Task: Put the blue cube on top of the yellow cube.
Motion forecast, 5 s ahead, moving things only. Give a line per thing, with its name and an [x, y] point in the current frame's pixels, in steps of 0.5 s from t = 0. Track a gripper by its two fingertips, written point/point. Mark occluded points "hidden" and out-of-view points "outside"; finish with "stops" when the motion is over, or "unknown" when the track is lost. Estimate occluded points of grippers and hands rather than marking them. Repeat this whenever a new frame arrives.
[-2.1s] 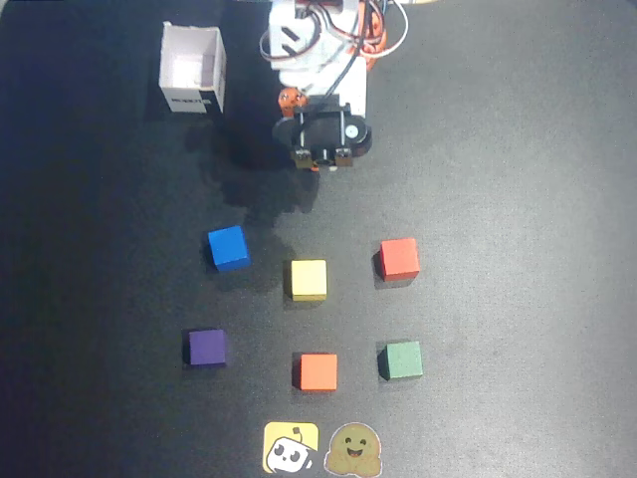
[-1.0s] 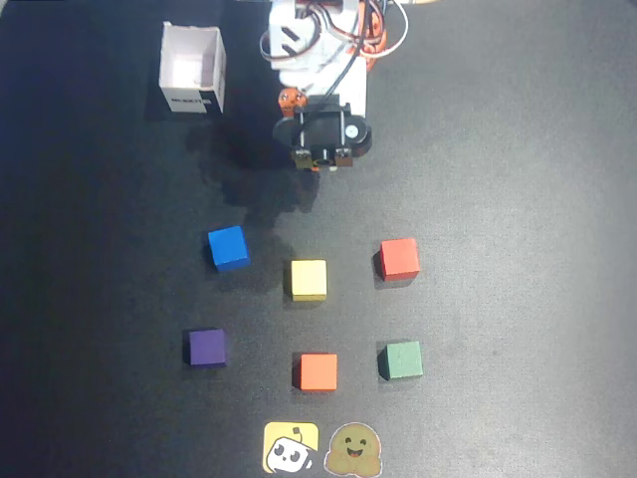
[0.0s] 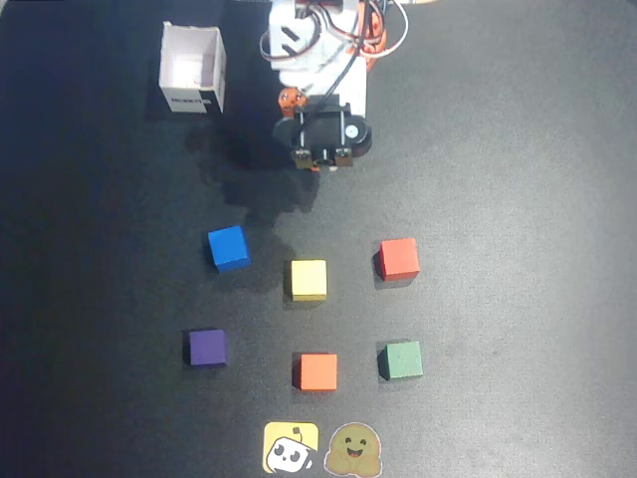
gripper: [327, 167]/[321, 166] [327, 167]/[321, 166] [327, 166]/[321, 166] [327, 167]/[316, 166] [326, 163]/[303, 162] [307, 188]/[275, 183] [292, 224]/[258, 222] [267, 238]/[233, 243] [260, 238]/[226, 243] [253, 244]/[220, 249] [252, 249]/[219, 254]

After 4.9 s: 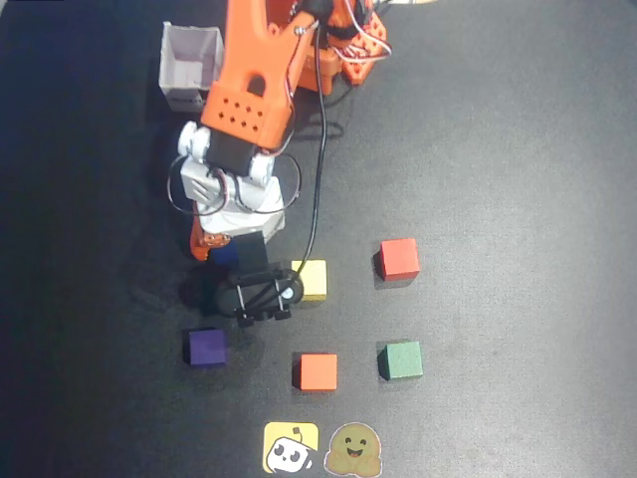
blue cube: [229, 248] [229, 248] [234, 249] [260, 253] [292, 259] [308, 269] stops
gripper: [252, 248]/[219, 253] [248, 255]/[225, 258] [249, 253]/[228, 254] [275, 261]/[253, 258] [314, 270]/[292, 267] [324, 279]/[302, 278] [325, 283]/[303, 282] [326, 283]/[300, 282] [326, 286]/[301, 285] [330, 252]/[295, 250] [330, 205]/[329, 205]

